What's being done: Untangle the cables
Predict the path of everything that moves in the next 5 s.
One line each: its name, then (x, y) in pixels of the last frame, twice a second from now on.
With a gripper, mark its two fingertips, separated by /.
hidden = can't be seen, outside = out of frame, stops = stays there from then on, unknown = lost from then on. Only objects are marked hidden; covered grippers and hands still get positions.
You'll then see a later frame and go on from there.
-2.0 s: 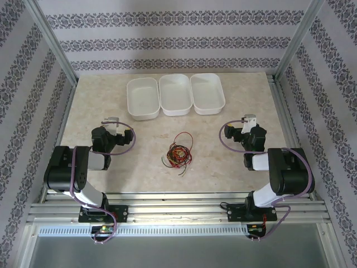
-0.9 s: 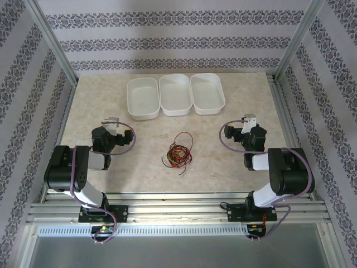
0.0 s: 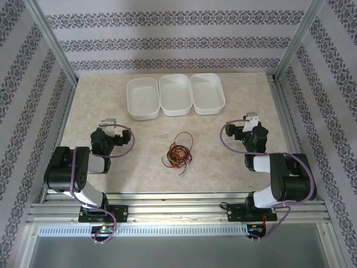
red cable: (182, 147) (182, 147) (182, 147) (182, 147) (182, 147) (182, 137) (182, 130) (182, 124) (181, 120) (180, 121) (180, 123)
red cable: (180, 158) (180, 158) (180, 158) (180, 158) (180, 158) (181, 149) (180, 142) (179, 134) (179, 130) stops
bundle of black, red and yellow cables: (178, 157) (178, 157) (178, 157) (178, 157) (178, 157) (179, 149) (179, 141) (179, 133) (179, 129) stops
thin yellow cable: (178, 155) (178, 155) (178, 155) (178, 155) (178, 155) (180, 146) (180, 138) (180, 131) (179, 127) stops
robot's left gripper: (108, 126)/(126, 128) (95, 117)/(115, 116) (108, 118)/(126, 116) (127, 121)/(144, 120) (147, 128)/(162, 129) (157, 131)/(169, 137) (166, 130)/(174, 134) (172, 123)/(177, 127) (170, 126)/(177, 129) (173, 127)/(179, 129) (173, 127)/(176, 128)
robot's right gripper: (230, 121)/(249, 121) (239, 113)/(259, 115) (201, 124)/(220, 121) (186, 138)/(202, 135) (185, 137)/(192, 136) (187, 126)/(188, 126) (184, 113)/(184, 113) (182, 112)/(182, 112) (180, 113)/(180, 113) (176, 114)/(177, 114) (180, 114)/(180, 114)

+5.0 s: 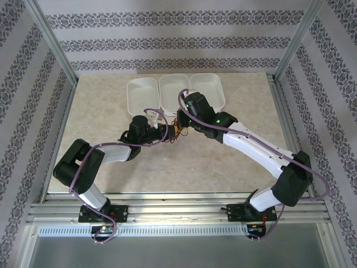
red cable: (180, 123) (187, 119) (194, 114) (195, 106) (203, 97) (207, 92) (207, 88) (206, 94) (207, 97) stops
red cable: (177, 130) (184, 135) (190, 140) (191, 149) (191, 152) stops
bundle of black, red and yellow cables: (177, 129) (183, 135) (190, 141) (188, 148) stops
thin yellow cable: (178, 127) (185, 133) (191, 138) (191, 144) stops
robot's left gripper: (173, 127)/(176, 128) (166, 135)/(170, 136) (166, 136)/(168, 136) (167, 119)/(178, 126) (164, 111)/(177, 120) (156, 113)/(172, 120) (155, 115)/(171, 121) (155, 117)/(171, 123) stops
robot's right gripper: (180, 114)/(180, 114) (191, 107)/(191, 107) (194, 95)/(194, 95) (198, 85)/(199, 85) (208, 78)/(208, 78) (217, 68)/(218, 68) (212, 65)/(212, 65) (211, 80)/(211, 80) (207, 89)/(209, 89) (202, 89)/(213, 89) (209, 86)/(220, 86)

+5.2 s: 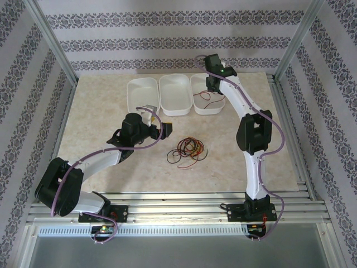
robot's left gripper: (154, 118)/(171, 124) (155, 120)/(171, 125) (155, 120)/(171, 125) (156, 122)/(172, 127) (157, 123)/(173, 128) (156, 118)/(172, 122) (152, 123)/(169, 126) (161, 138)/(174, 140) (173, 142)/(183, 143) (179, 143)/(183, 143) (178, 141)/(178, 141)
robot's right gripper: (215, 87)/(225, 86) (223, 93)/(230, 93) (222, 94)/(224, 94) (213, 94)/(214, 94) (212, 98)/(214, 98) (216, 90)/(227, 90) (203, 135)/(209, 135) (196, 156)/(202, 157) (193, 160)/(198, 161) (196, 160)/(196, 160) (205, 150)/(206, 150)

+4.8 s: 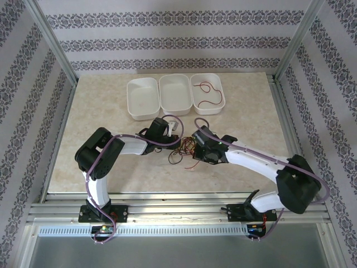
red cable: (192, 152) (200, 146) (208, 139) (217, 134) (225, 135) (233, 129) (246, 121) (239, 105) (230, 75) (204, 60) (218, 70)
bundle of black, red and yellow cables: (186, 149) (184, 144) (178, 145) (173, 145) (168, 145) (166, 146) (165, 146) (166, 146) stops
thin yellow cable: (190, 146) (191, 141) (190, 140) (189, 140) (191, 144) (198, 149) (200, 148) stops
robot's left gripper: (180, 143)/(180, 143) (175, 138)/(175, 138) (167, 142)/(167, 142) (160, 141)/(160, 141) (153, 142)/(153, 142) (149, 144)/(149, 144) (148, 145)/(148, 145) (150, 145)/(150, 145) (153, 142)/(153, 142) stops
robot's right gripper: (200, 155)/(200, 155) (214, 145)/(215, 145) (228, 136)/(228, 136) (248, 129)/(248, 129) (263, 127)/(264, 127) (279, 122)/(279, 122) (293, 115)/(294, 115) (267, 93)/(268, 93) (242, 50)/(243, 50) (230, 38)/(230, 38) (229, 47)/(229, 47)

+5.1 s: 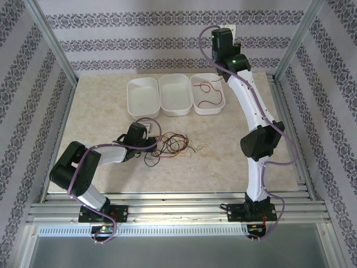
red cable: (220, 71) (208, 79) (209, 85) (205, 89) (208, 92) (210, 95) (211, 94) stops
robot's left gripper: (155, 143)/(155, 143) (155, 144)/(155, 144) (155, 144)/(155, 144) (155, 144)/(155, 144) (155, 144)/(155, 144) (155, 143)/(155, 143) (155, 143)/(155, 143) (155, 143)/(155, 143) (155, 144)/(155, 144) (157, 137)/(157, 137) (156, 134)/(157, 134)
robot's right gripper: (229, 49)/(229, 49) (224, 54)/(225, 54) (222, 67)/(223, 67) (213, 78)/(213, 78) (215, 92)/(215, 92) (218, 101)/(221, 101) (216, 91)/(225, 90) (217, 91)/(223, 90) (204, 102)/(211, 101) (190, 135)/(197, 133) (182, 136)/(189, 133)

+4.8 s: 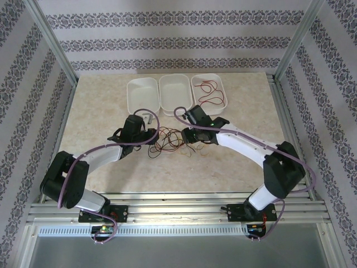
bundle of black, red and yellow cables: (168, 141) (167, 144) (166, 146) stops
robot's left gripper: (157, 134)/(158, 134) (154, 137)/(155, 137) (154, 138)/(155, 138) (150, 137)/(157, 138) (154, 136)/(158, 136) (154, 143)/(154, 143) (150, 141)/(153, 141) stops
robot's right gripper: (185, 136)/(192, 134) (176, 132)/(182, 131) (172, 133)/(177, 131) (173, 140)/(179, 139) (176, 143)/(183, 143) (167, 129)/(172, 127) (166, 128)/(171, 125) (165, 130)/(171, 126) (164, 131)/(170, 127) (164, 133)/(170, 130) (167, 131)/(167, 130)

